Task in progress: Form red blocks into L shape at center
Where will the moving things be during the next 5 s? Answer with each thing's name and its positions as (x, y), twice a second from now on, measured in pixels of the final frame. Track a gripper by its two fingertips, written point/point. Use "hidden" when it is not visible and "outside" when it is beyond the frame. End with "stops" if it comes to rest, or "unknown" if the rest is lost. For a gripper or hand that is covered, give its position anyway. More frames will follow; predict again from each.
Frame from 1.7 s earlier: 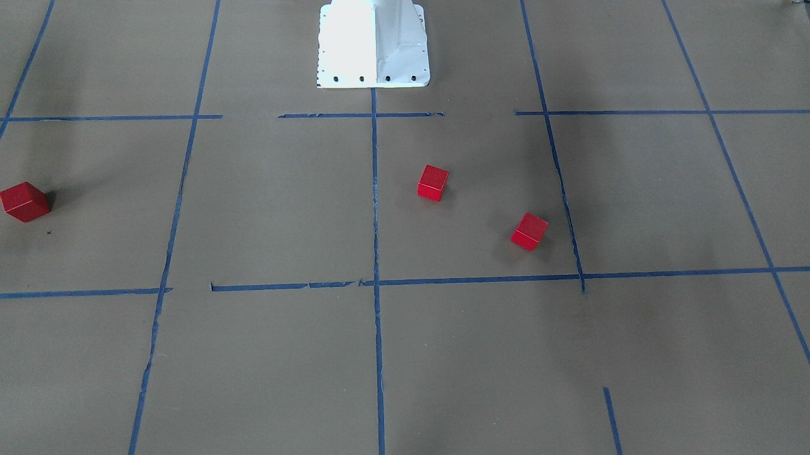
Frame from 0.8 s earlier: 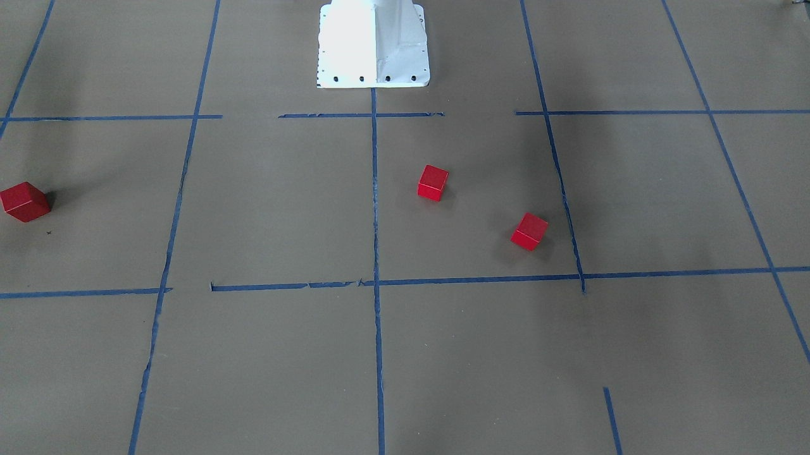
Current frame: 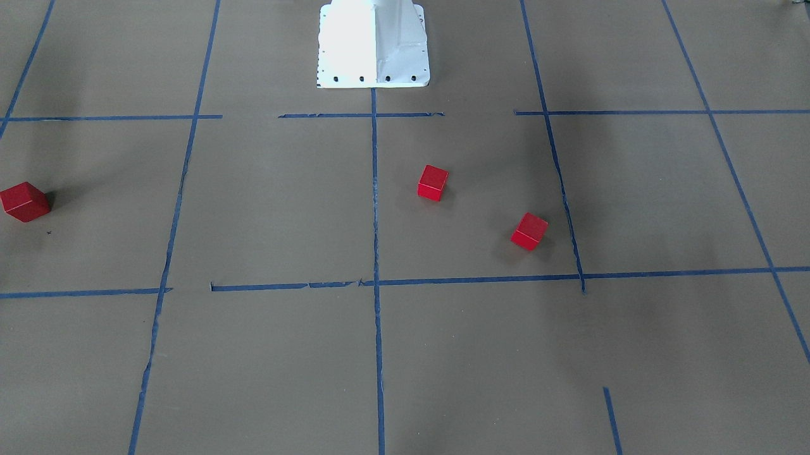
red block: (25, 202) (25, 202) (25, 202) (25, 202) (25, 202) (35, 200) (44, 198) (90, 193) (206, 179) (323, 166) (350, 165)
robot's right gripper: outside outside (23, 175)/outside (32, 183)/outside (41, 186)/outside (51, 192)/(5, 209) (51, 202)/(24, 213) (96, 190)/(67, 201) (235, 167)/(208, 173) (336, 167)/(310, 170) (377, 168)/(352, 170)

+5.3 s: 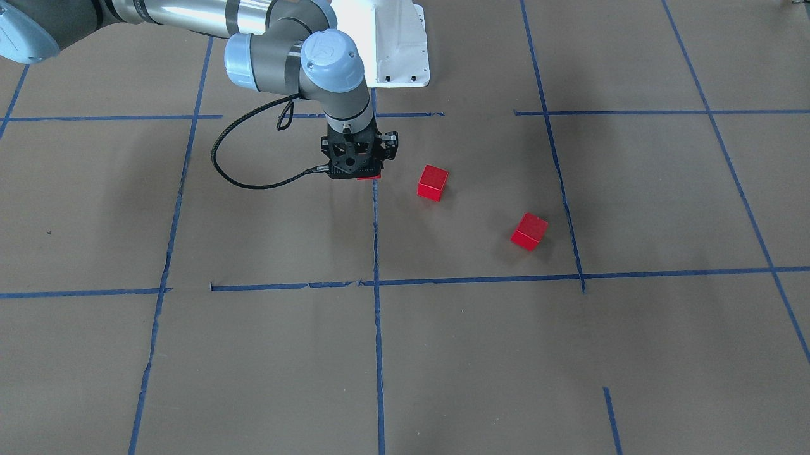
robot's left gripper: outside outside outside outside outside outside/(801, 127) (765, 166)/(721, 145) (628, 174)/(588, 152) (493, 167)/(454, 148) (450, 180)/(411, 163) (452, 186)/(413, 170)
robot's right gripper: (385, 169)/(360, 170) (388, 169)/(364, 171) (388, 170)/(364, 172) (388, 171)/(364, 172) (396, 170)/(357, 172) (393, 167)/(349, 171) (330, 154)/(285, 157) (288, 149)/(243, 152) (275, 146)/(230, 149) stops

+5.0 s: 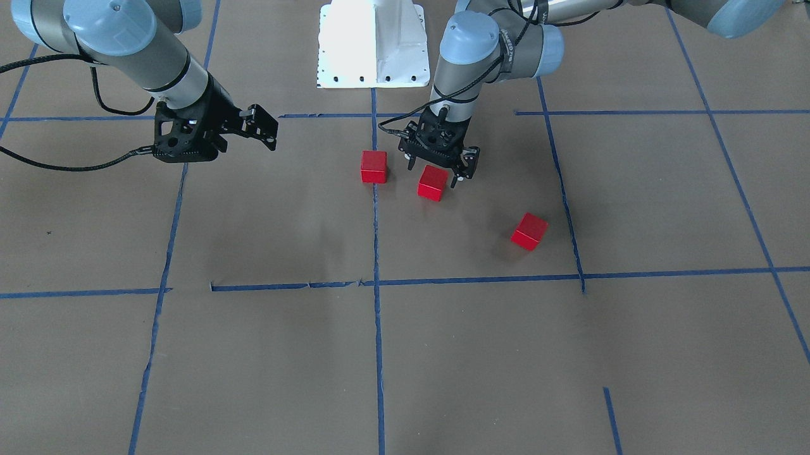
red block: (433, 183) (433, 183) (420, 188) (407, 193) (395, 194) (386, 189) (376, 183) stops
robot's left gripper: (452, 186)/(413, 170) (451, 189)/(414, 174) (441, 190)/(418, 181) (429, 197)/(404, 190) (403, 199)/(377, 198) (391, 187)/(365, 188) stops
robot's right gripper: (273, 147)/(228, 149) (273, 148)/(228, 150) (274, 148)/(229, 150) (270, 148)/(225, 149) (244, 152)/(199, 152) (231, 153)/(187, 151) stops

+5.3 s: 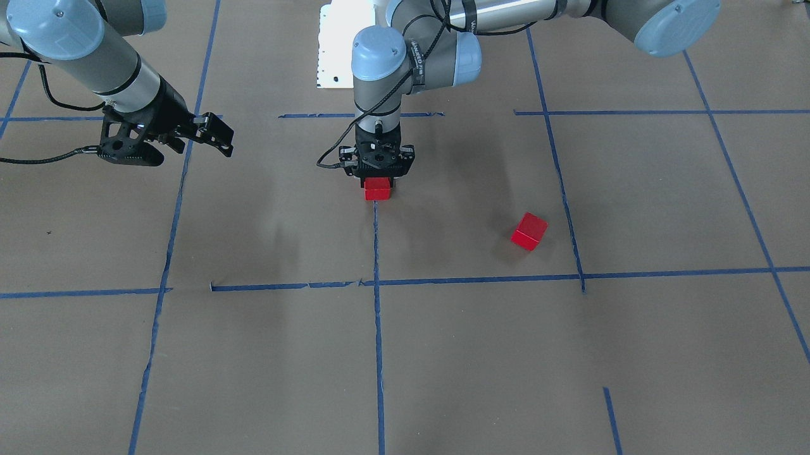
red block: (529, 231) (529, 231) (529, 231) (529, 231) (529, 231) (529, 231) (529, 231) (529, 231) (528, 231) (510, 225) (493, 219)
robot's left gripper: (389, 186)/(364, 187) (393, 185)/(360, 186) (402, 179)/(357, 177) (473, 204)/(426, 194) (542, 228)/(495, 212) (558, 235)/(513, 222) (558, 239)/(514, 225) (554, 242)/(511, 227) (548, 238)/(506, 224) (536, 236)/(509, 226) (524, 230)/(499, 223)

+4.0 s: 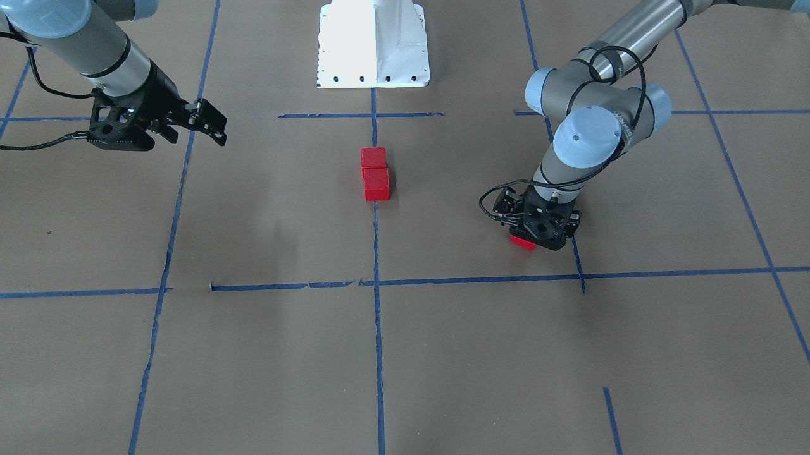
red block: (528, 231) (510, 225) (493, 219) (468, 207) (436, 188) (421, 180) (414, 177) (411, 177) (408, 179) stops
robot's left gripper: (548, 238)/(506, 224) (536, 236)/(509, 226) (524, 230)/(499, 223) (479, 209)/(455, 214) (438, 178)/(422, 192) (421, 170)/(413, 189) (415, 171)/(414, 191) (411, 169)/(411, 189) (408, 172)/(409, 192) (404, 176)/(406, 196) (403, 177)/(406, 197)

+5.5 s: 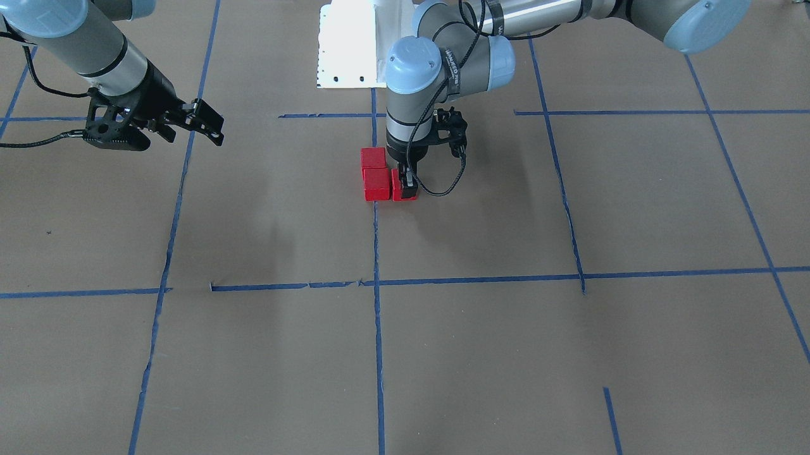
robot's left gripper: (403, 178)/(405, 198) (401, 178)/(403, 198) (401, 178)/(403, 198) (400, 177)/(402, 197) (399, 177)/(401, 197) (399, 175)/(401, 197) (394, 163)/(396, 198) (396, 145)/(389, 183) (446, 132)/(424, 163) (540, 136)/(500, 149) (647, 155)/(600, 160)
robot's right gripper: (220, 142)/(176, 140) (220, 142)/(176, 140) (220, 143)/(176, 140) (220, 142)/(176, 140) (220, 142)/(176, 140) (220, 143)/(176, 140) (220, 143)/(176, 140) (212, 145)/(167, 143) (166, 155)/(121, 152) (104, 163)/(57, 159) (26, 164)/outside

